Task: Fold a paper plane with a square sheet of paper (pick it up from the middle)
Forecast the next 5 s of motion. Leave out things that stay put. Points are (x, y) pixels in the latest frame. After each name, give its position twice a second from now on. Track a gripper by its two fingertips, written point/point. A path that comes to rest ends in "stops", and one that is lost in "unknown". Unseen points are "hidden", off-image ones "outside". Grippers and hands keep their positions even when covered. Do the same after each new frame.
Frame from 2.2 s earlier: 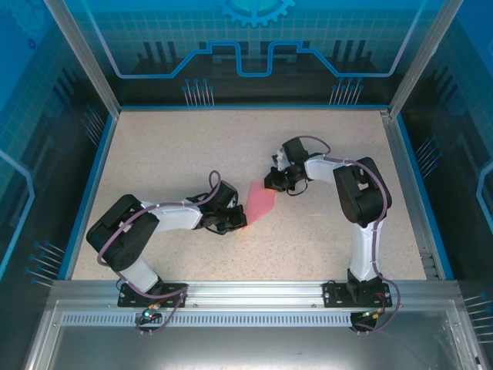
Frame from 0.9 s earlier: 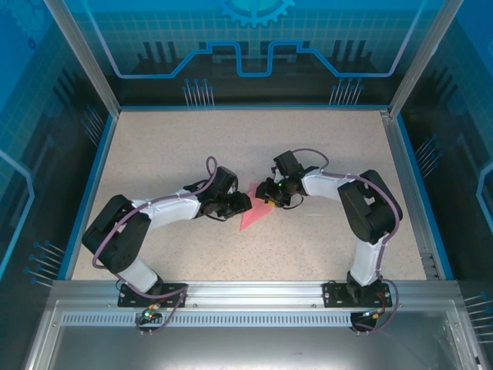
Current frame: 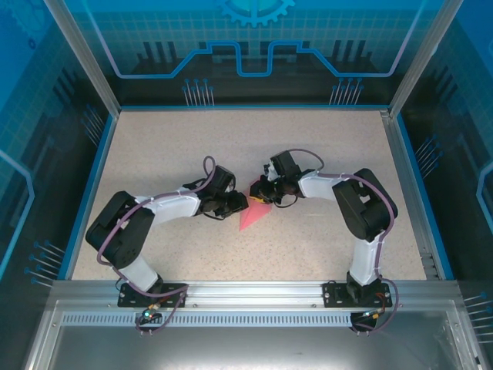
pink folded paper: (256, 202) (258, 179) (255, 171) (253, 171) (246, 177) (225, 177) (224, 188) (227, 196) (227, 197) (229, 197) (247, 200)
robot's left gripper: (237, 209)/(245, 206) (225, 201)/(242, 190) (240, 193)/(250, 182) (249, 184)/(251, 181) (246, 187)/(246, 187) (225, 184)/(225, 184) (214, 199)/(215, 199) (224, 199)/(242, 199) (186, 204)/(210, 192) (180, 207)/(203, 193) (184, 205)/(206, 191)
robot's right gripper: (250, 196)/(252, 197) (256, 176)/(256, 177) (252, 166)/(253, 167) (250, 168)/(250, 169) (253, 170)/(256, 175) (271, 171)/(287, 178) (281, 179)/(300, 186) (283, 185)/(301, 191) (233, 203)/(240, 202) (227, 216)/(234, 215) (254, 219)/(261, 216)

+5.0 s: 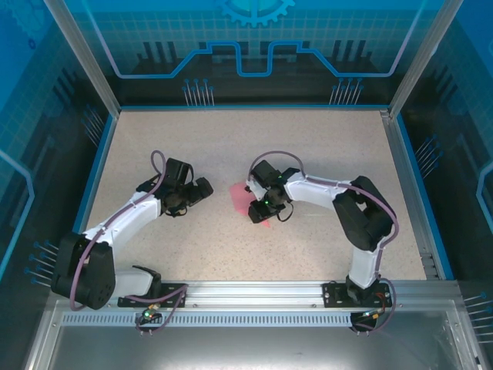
robot's left gripper: (184, 205)/(207, 191) (200, 206)/(221, 193) (219, 212)/(235, 202) (233, 213)/(245, 205) (237, 212)/(247, 204) (238, 212)/(248, 205) (243, 205)/(248, 201) (245, 206)/(245, 206) (246, 206)/(246, 206) (245, 206)/(245, 206) (241, 205)/(246, 201)
robot's right gripper: (254, 219)/(261, 216) (248, 206)/(255, 206) (254, 206)/(260, 207) (255, 205)/(261, 207) (255, 205)/(262, 207) (256, 205)/(262, 207) (256, 205)/(262, 207) (257, 200)/(270, 200) (254, 216)/(265, 205) (252, 214)/(256, 208) (251, 209)/(252, 208)

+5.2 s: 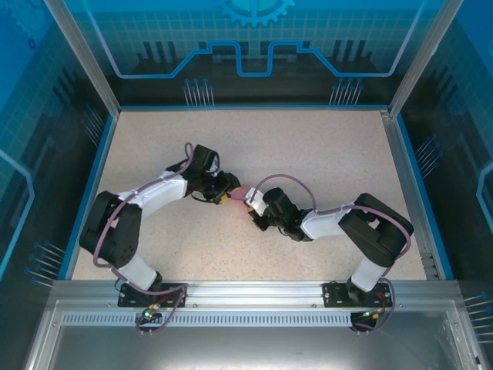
robot's left gripper: (230, 197)/(239, 189) (221, 201)/(230, 193) (228, 204)/(234, 197) (232, 208)/(238, 203) (233, 211)/(238, 206) (235, 209)/(239, 206) stops

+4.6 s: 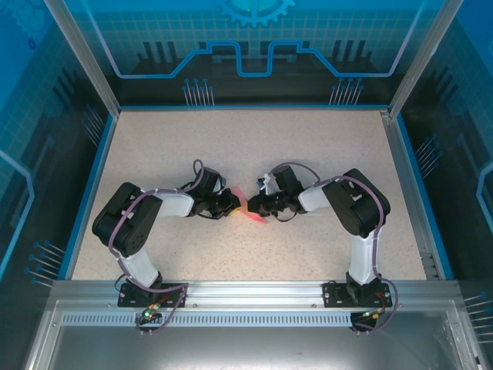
robot's right gripper: (245, 211)/(246, 211) (246, 211)/(248, 212) (251, 214)/(253, 215) (254, 218)/(255, 218) (255, 217)/(255, 217) (257, 214)/(257, 214) (257, 215)/(257, 215) (257, 215)/(257, 215) (257, 215)/(257, 215) (257, 215)/(259, 216) (261, 218)/(262, 219)

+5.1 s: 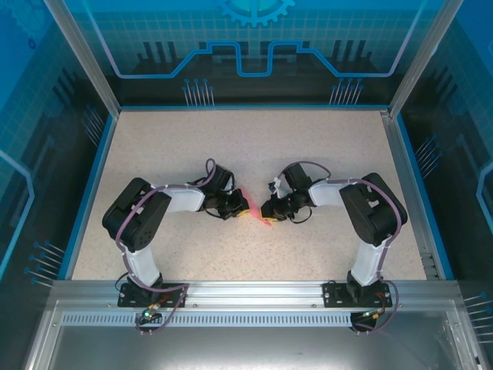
robot's right gripper: (260, 217)/(263, 218) (262, 217)/(265, 217) (262, 220)/(265, 220) (263, 222)/(265, 222) (256, 215)/(259, 214) (258, 221)/(260, 221) (260, 223)/(262, 222) (262, 223)/(264, 223) (267, 226)/(268, 226) (267, 224)/(269, 224) (257, 218)/(258, 218)

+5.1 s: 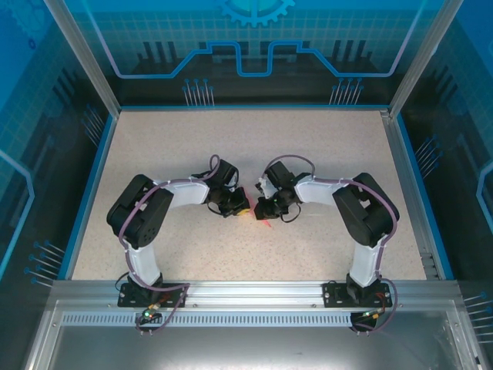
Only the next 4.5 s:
robot's left gripper: (246, 210)/(247, 210) (241, 199)/(244, 198) (237, 200)/(239, 199) (234, 199)/(236, 198) (224, 192)/(226, 190) (225, 185)/(228, 183) (251, 209)/(252, 209) (248, 209)/(249, 208) (231, 196)/(232, 195) (224, 180)/(225, 179)

